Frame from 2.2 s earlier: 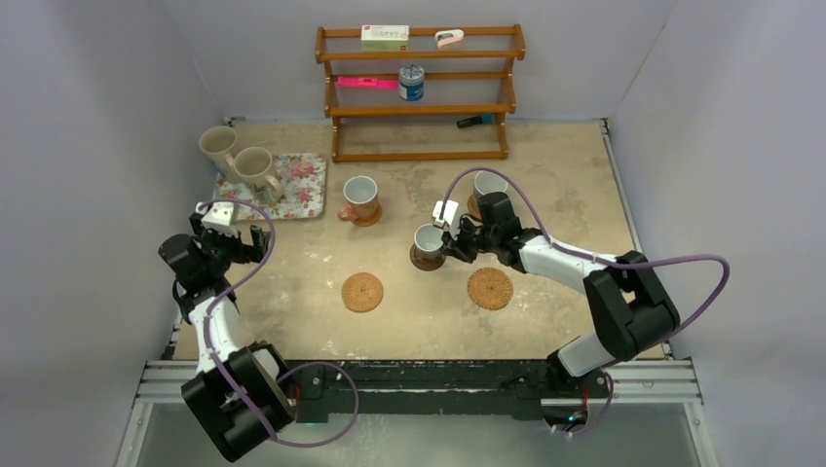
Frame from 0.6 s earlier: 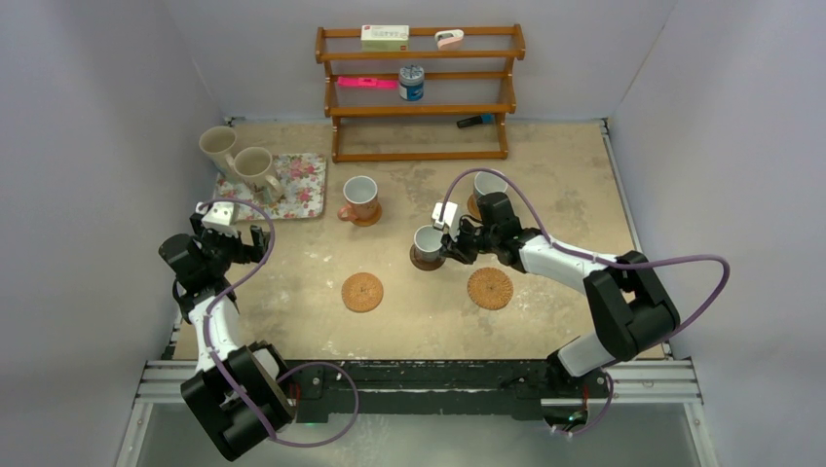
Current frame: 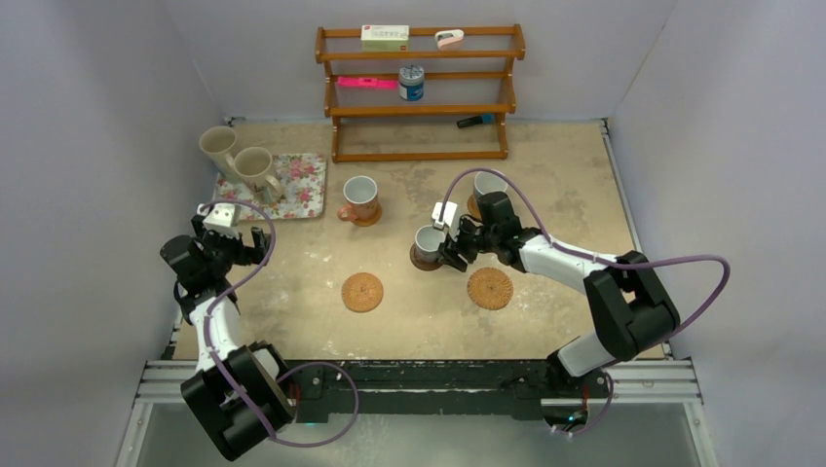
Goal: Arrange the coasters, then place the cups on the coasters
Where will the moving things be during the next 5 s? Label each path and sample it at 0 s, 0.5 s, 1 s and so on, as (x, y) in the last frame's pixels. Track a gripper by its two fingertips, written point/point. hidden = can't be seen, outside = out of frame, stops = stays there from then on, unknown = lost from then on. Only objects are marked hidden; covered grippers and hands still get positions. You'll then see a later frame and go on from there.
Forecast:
robot's left gripper: (233, 226)/(271, 234) (232, 224)/(270, 233) (234, 196)/(273, 206) (257, 179)/(295, 187) (256, 185)/(293, 189) (251, 185)/(287, 186) (249, 183)/(281, 182) (223, 192)/(254, 189) (240, 191)/(270, 191) (245, 187)/(269, 188) (247, 188)/(264, 188)
robot's right gripper: (438, 260)/(445, 239) (435, 262)/(446, 229) (435, 257)/(449, 223) stops

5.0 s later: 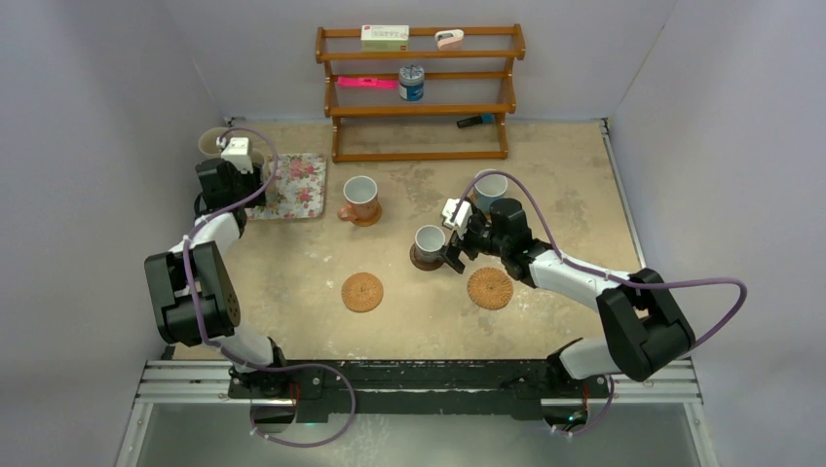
tall beige patterned mug: (259, 175) (261, 177) (262, 177) (264, 176) (273, 171) (295, 161) (328, 118) (392, 139) (405, 163) (407, 172) (408, 173)
robot's left gripper: (247, 188)/(264, 188) (250, 187)/(257, 187) (251, 187)/(259, 187) (253, 189)/(260, 190) (259, 185)/(267, 186) (284, 185)/(291, 188) (304, 131)/(312, 135) (383, 146)/(389, 151) (388, 167)/(394, 172) (393, 173)/(399, 177) (395, 175)/(401, 180)
robot's right gripper: (436, 255)/(451, 221) (436, 255)/(451, 221) (436, 255)/(451, 221) (436, 255)/(451, 221) (436, 255)/(451, 221) (436, 255)/(451, 221) (436, 251)/(452, 218) (447, 234)/(469, 206) (445, 246)/(461, 215) (442, 260)/(451, 228) (440, 268)/(446, 234)

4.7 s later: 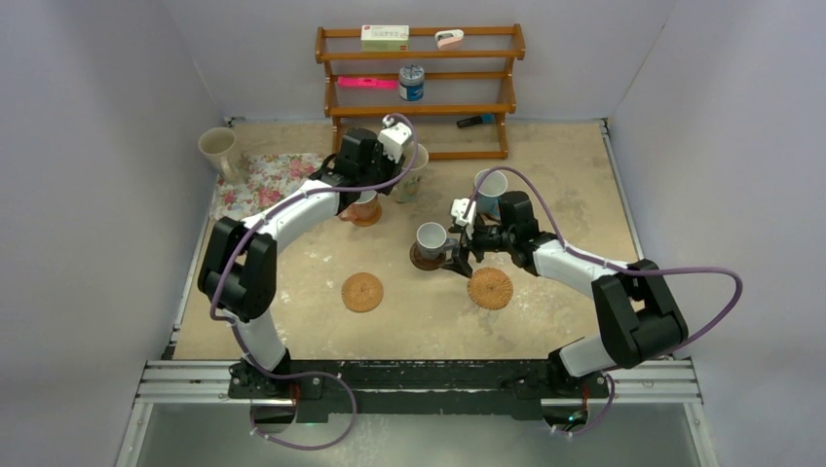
tall beige patterned mug: (408, 172) (409, 174) (410, 177) (412, 176) (414, 175) (415, 175) (417, 176) (422, 177) stops
robot's left gripper: (394, 173)/(400, 177) (396, 177)/(401, 181) (396, 177)/(401, 181) (398, 179)/(404, 183) (402, 178)/(409, 182) (404, 177)/(420, 185) (402, 176)/(421, 187) (412, 179)/(429, 190) (414, 182)/(431, 193) (417, 185)/(429, 193) (415, 185)/(420, 189)
robot's right gripper: (440, 265)/(447, 231) (439, 271)/(444, 237) (439, 274)/(443, 239) (437, 261)/(446, 228) (441, 248)/(454, 217) stops

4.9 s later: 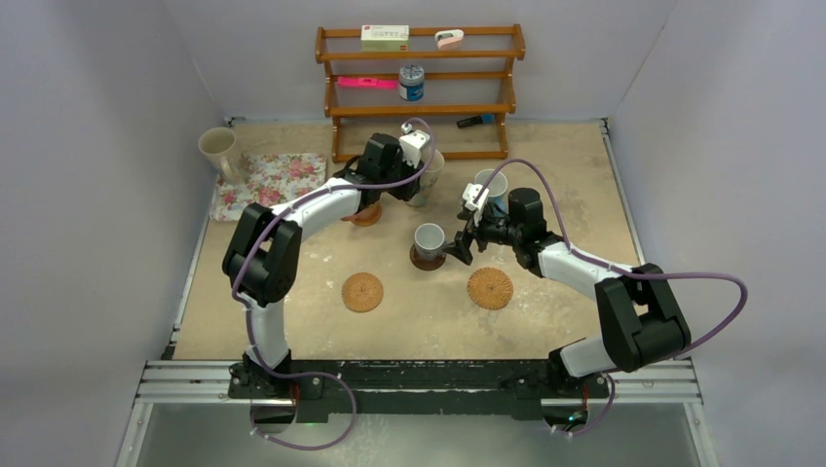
robot's left gripper: (415, 185)/(420, 189) (414, 183)/(419, 186) (413, 185)/(419, 188) (409, 187)/(427, 196) (408, 187)/(425, 200) (407, 186)/(424, 199) (415, 190)/(429, 204) (421, 193)/(435, 207) (411, 183)/(426, 197) (425, 192)/(435, 204) (430, 187)/(441, 200)

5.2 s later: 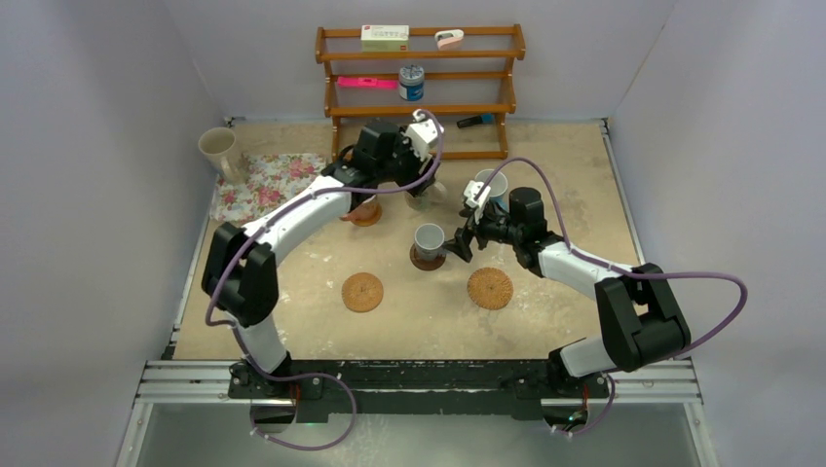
tall beige patterned mug: (422, 179) (422, 179) (422, 179) (422, 179) (422, 179) (421, 179) (418, 180) (422, 187) (432, 181) (444, 172) (463, 171)
robot's left gripper: (417, 161)/(434, 179) (326, 137)/(361, 157) (247, 198)/(287, 207) (244, 202)/(285, 211) stops
robot's right gripper: (442, 243)/(458, 213) (443, 210)/(464, 183) (432, 186)/(456, 164) (423, 193)/(446, 172) (425, 194)/(445, 176) (426, 193)/(435, 185) (428, 191)/(433, 187) (433, 197)/(437, 193) (437, 187)/(442, 183) (448, 179)/(453, 174) (474, 189)/(480, 183)

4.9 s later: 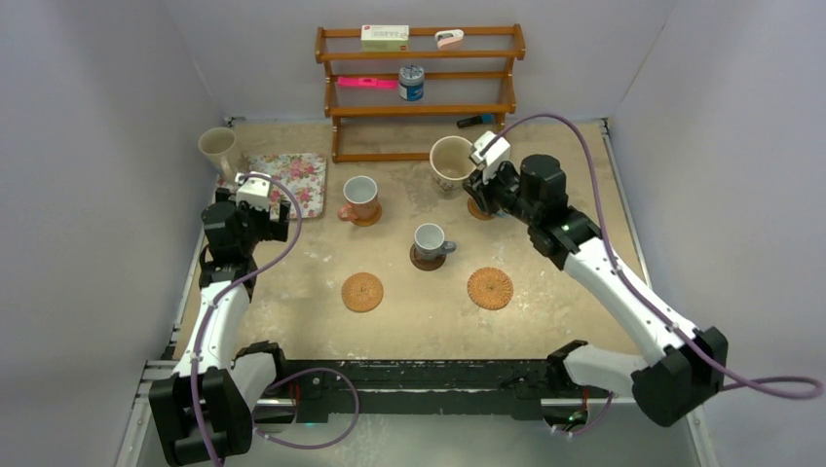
tall beige patterned mug: (453, 165) (494, 190) (499, 224) (503, 241) (504, 256) (499, 268) stops
robot's right gripper: (465, 184)/(471, 178) (510, 205)/(516, 201) (512, 242)/(517, 237) (515, 254)/(520, 249) (519, 268)/(523, 262) (514, 279)/(516, 273) stops

